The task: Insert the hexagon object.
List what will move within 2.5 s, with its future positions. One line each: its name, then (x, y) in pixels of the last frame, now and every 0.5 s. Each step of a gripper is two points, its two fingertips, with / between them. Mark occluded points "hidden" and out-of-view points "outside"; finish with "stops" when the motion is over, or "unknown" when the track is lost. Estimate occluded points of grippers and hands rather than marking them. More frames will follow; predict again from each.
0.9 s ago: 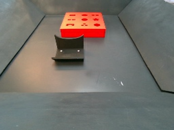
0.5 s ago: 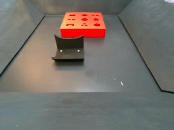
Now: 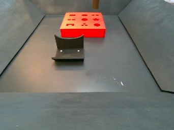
brown hexagonal peg: (96, 2) (95, 9) (96, 11) (98, 14) (99, 16) (96, 21)
robot gripper: outside (91, 4)/(100, 4) (93, 7)/(101, 7) (95, 10)/(102, 10) (96, 14)/(103, 13) (93, 20)/(100, 19)

